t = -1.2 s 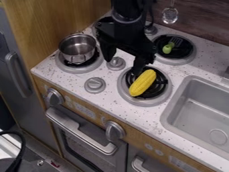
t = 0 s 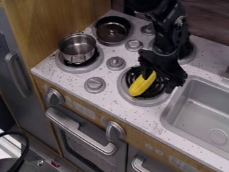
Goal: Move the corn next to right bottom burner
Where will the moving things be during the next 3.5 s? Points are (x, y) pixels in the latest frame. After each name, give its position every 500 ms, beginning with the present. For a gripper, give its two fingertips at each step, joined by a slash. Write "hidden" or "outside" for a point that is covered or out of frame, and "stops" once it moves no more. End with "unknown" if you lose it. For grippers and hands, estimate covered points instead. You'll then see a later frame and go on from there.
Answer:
yellow toy corn cob: (143, 83) (143, 83) (143, 83) (145, 76) (131, 59) (116, 57) (115, 66) (116, 69)
black robot gripper: (146, 79)/(168, 93) (140, 80)/(161, 91) (135, 81)/(154, 90) (137, 75)/(154, 82) (126, 57)/(140, 64) (111, 55)/(125, 61) (109, 63)/(126, 69) (112, 60)/(131, 68)

